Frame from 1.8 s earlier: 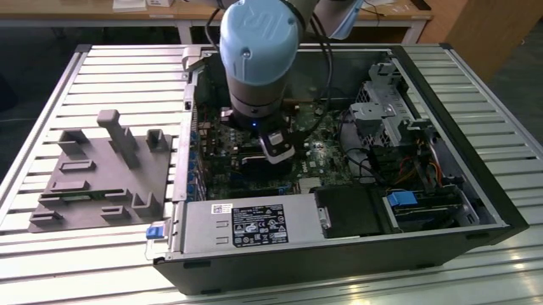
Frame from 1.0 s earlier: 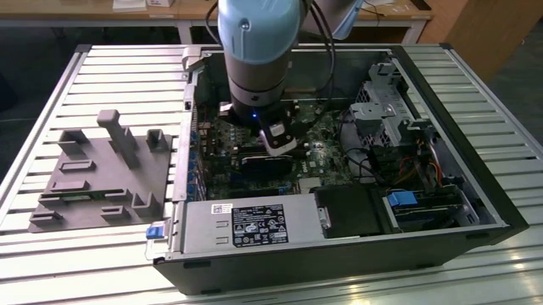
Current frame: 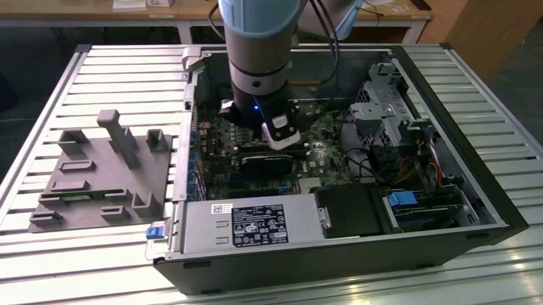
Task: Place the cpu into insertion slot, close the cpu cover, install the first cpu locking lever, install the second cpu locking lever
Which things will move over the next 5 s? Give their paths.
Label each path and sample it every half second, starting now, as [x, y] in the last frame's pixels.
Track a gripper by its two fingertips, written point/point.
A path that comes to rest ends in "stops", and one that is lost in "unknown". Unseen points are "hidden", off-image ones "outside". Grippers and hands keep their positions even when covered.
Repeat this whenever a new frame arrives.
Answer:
gripper: [259, 138]/[259, 138] [262, 139]/[262, 139] [262, 136]/[262, 135] [266, 135]/[266, 135] [271, 135]/[271, 135] [272, 137]/[272, 137] [272, 140]/[272, 140] stops

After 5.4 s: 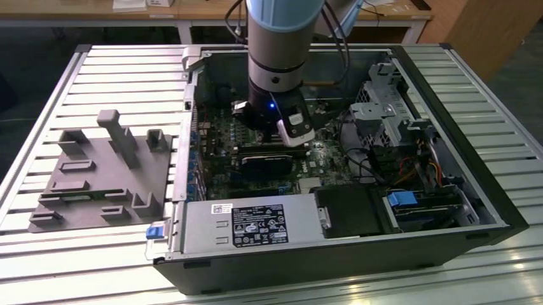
gripper: [268, 140]/[268, 140] [268, 137]/[268, 137] [267, 136]/[267, 136] [267, 136]/[267, 136] [267, 134]/[267, 134] [267, 134]/[266, 134] [267, 132]/[267, 132] [267, 130]/[267, 130] [267, 127]/[267, 127] [267, 123]/[267, 123] [267, 120]/[267, 120]

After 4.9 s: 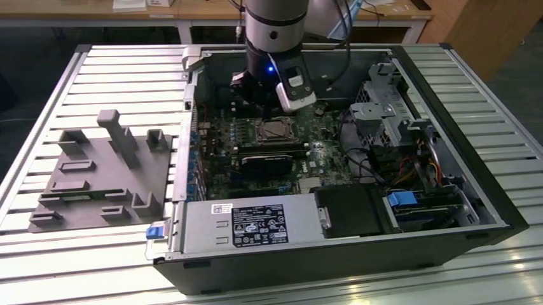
gripper: [267, 120]/[267, 120] [268, 120]/[268, 120] [268, 122]/[268, 122] [268, 124]/[268, 124] [270, 129]/[270, 129] [274, 133]/[274, 133] [275, 136]/[275, 136] [275, 139]/[275, 139] [274, 141]/[274, 141] [273, 141]/[272, 141] [269, 142]/[269, 142]

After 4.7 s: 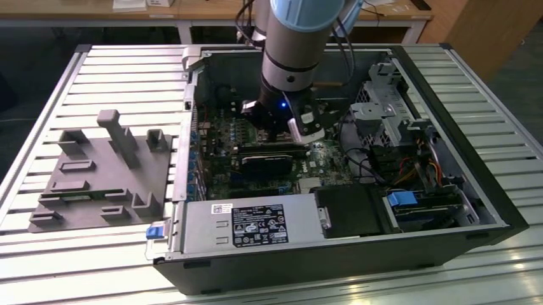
gripper: [271, 142]/[271, 142] [268, 142]/[268, 142] [266, 142]/[266, 142] [265, 143]/[265, 143] [265, 144]/[264, 144] [264, 145]/[264, 145] [264, 144]/[264, 144] [263, 144]/[263, 144] [261, 144]/[261, 144] [258, 145]/[257, 145] [255, 146]/[255, 146]

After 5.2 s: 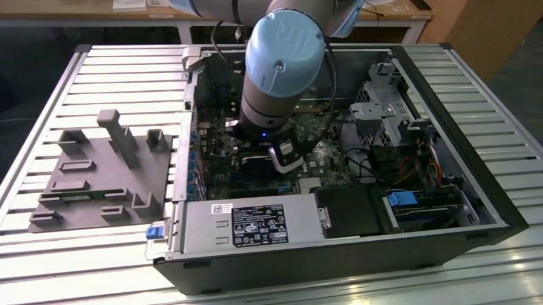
gripper: [255, 146]/[255, 146] [255, 144]/[255, 144] [255, 144]/[255, 144] [255, 144]/[255, 144] [255, 144]/[255, 144] [255, 144]/[255, 144] [255, 144]/[255, 144] [255, 139]/[255, 139] [255, 133]/[255, 133] [258, 131]/[258, 131] [267, 131]/[267, 131]

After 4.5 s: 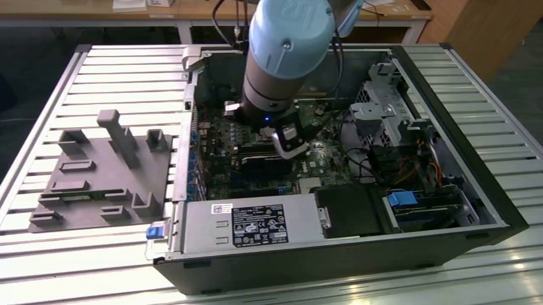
gripper: [258, 131]/[258, 131] [267, 131]/[267, 131] [273, 131]/[273, 131] [274, 134]/[274, 134] [275, 138]/[275, 138] [276, 141]/[275, 141] [275, 139]/[275, 139] [274, 134]/[274, 134] [274, 131]/[274, 131] stops

